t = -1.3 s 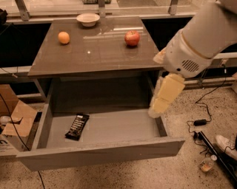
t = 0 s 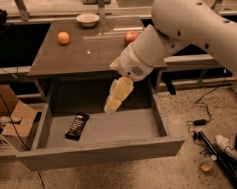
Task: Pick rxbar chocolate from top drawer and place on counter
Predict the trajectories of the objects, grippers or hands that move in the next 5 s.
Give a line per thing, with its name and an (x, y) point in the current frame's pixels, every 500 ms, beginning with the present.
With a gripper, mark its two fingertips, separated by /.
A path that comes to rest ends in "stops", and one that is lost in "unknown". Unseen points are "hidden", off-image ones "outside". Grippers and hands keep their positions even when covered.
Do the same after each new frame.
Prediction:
robot gripper with yellow fingers: (108, 111)/(111, 66) (97, 113)/(100, 70) (86, 115)/(89, 74) (81, 116)/(85, 77) (77, 118)/(80, 80) (74, 121)/(76, 83) (78, 126)/(81, 90) (80, 132)/(84, 98) (76, 138)/(80, 105) (72, 139)/(78, 108) (70, 135)/(76, 110)

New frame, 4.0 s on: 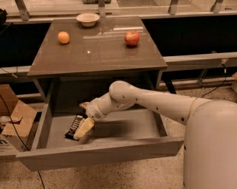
black rxbar chocolate bar: (77, 127) (77, 127) (77, 125) (76, 124) (70, 135) (64, 145) stops
robot gripper with yellow fingers: (76, 138)/(80, 105) (72, 139)/(78, 108) (70, 135)/(76, 110) (69, 129)/(74, 112) (65, 120)/(67, 111) (59, 109)/(59, 106) (57, 107)/(57, 104) (56, 111)/(57, 108) (59, 130)/(58, 113) (65, 142)/(63, 111) (67, 147)/(64, 110)

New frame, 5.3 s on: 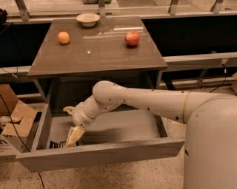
black rxbar chocolate bar: (64, 146) (64, 146) (63, 147) (63, 147) (62, 147) (61, 145) (61, 143) (60, 141) (61, 134) (60, 113) (61, 89)
robot gripper with yellow fingers: (67, 147)/(64, 109) (66, 149)/(65, 111) (69, 151)/(67, 115) (67, 151)/(66, 117) (67, 152)/(64, 123) (64, 151)/(62, 130) (61, 149)/(60, 135) (60, 147)/(60, 133) (59, 140)/(59, 127) (58, 120)/(60, 105) (58, 96)/(62, 81)

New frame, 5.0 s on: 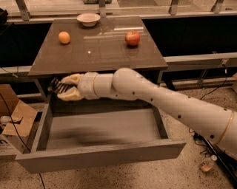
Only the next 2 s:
black rxbar chocolate bar: (61, 89) (58, 62) (66, 38) (77, 37) (86, 51)
robot gripper with yellow fingers: (58, 96)/(62, 81) (56, 70)/(59, 54) (64, 45)/(66, 29) (75, 42)/(78, 23) (82, 49)/(90, 18)

